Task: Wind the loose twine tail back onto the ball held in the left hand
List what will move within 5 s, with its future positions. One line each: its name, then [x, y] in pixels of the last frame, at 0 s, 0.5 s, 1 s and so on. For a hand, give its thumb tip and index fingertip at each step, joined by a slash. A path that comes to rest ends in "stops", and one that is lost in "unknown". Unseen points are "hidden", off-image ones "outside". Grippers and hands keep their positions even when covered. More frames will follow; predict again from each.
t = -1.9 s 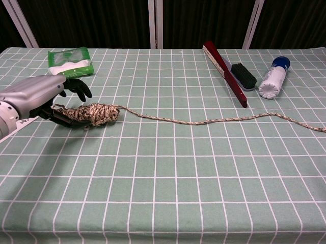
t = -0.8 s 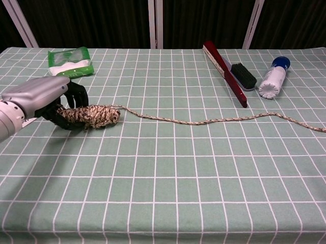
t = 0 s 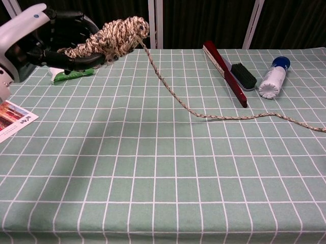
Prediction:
ball of speckled twine: [113, 41] [115, 44] [113, 45] [112, 51] [114, 56] [113, 52] [98, 19] [76, 5] [127, 8] [186, 34] [219, 32]
left robot hand: [104, 57]/[101, 37] [108, 60]/[105, 38] [106, 60]/[103, 40] [105, 66]/[102, 46] [107, 70]/[104, 50] [107, 66]/[104, 46] [96, 29]/[91, 8] [83, 1]/[74, 0] [126, 19]/[116, 0] [179, 47]/[172, 23] [201, 53]/[199, 23]
right robot hand: outside outside outside [325, 135]/[325, 121] outside outside outside [301, 71]/[305, 65] [233, 0]/[232, 0] outside outside

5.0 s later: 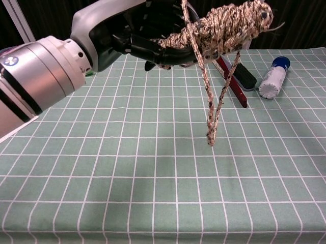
ball of speckled twine: [219, 32] [137, 3] [84, 3] [73, 2] [89, 4] [110, 11] [132, 30] [158, 47] [176, 25] [171, 13] [98, 2]
left robot hand: [201, 53]/[199, 23] [130, 0]/[125, 0] [90, 0]/[83, 0] [83, 0]/[75, 0] [99, 3]/[89, 0] [113, 19]/[101, 6] [127, 44]/[117, 21] [149, 63]/[144, 35] [160, 46]/[155, 16] [159, 15]/[153, 0] [130, 0]/[127, 0]
right robot hand: outside outside [254, 4]/[257, 0] [244, 13]/[249, 4] [218, 20]/[226, 7] outside outside outside outside outside outside

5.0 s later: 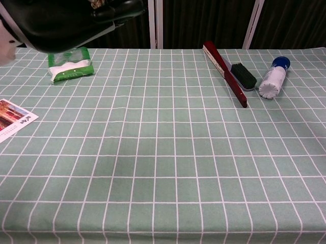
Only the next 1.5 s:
right robot hand: outside outside [217, 10]/[225, 0] [218, 24]/[229, 0]

